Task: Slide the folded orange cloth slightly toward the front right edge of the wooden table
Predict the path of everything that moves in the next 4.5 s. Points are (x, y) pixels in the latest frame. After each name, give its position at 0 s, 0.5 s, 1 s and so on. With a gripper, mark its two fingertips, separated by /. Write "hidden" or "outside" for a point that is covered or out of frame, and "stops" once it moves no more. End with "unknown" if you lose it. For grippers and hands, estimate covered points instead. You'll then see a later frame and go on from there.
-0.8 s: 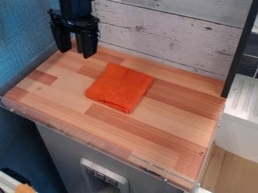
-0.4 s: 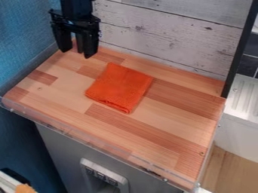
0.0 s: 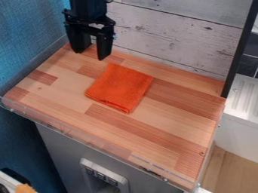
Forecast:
folded orange cloth: (120, 87) (120, 87) (120, 87) (120, 87) (120, 87) (120, 87) (123, 92) (133, 100) (140, 106) (140, 111)
black robot gripper: (79, 52)/(103, 59) (91, 50)/(115, 58) (100, 46)/(124, 54) (112, 59)/(121, 62) (122, 78)/(127, 79) (123, 89)/(127, 90) (128, 96)/(132, 97) (137, 103)/(141, 104) (144, 108)/(149, 109) (133, 98)/(152, 103)

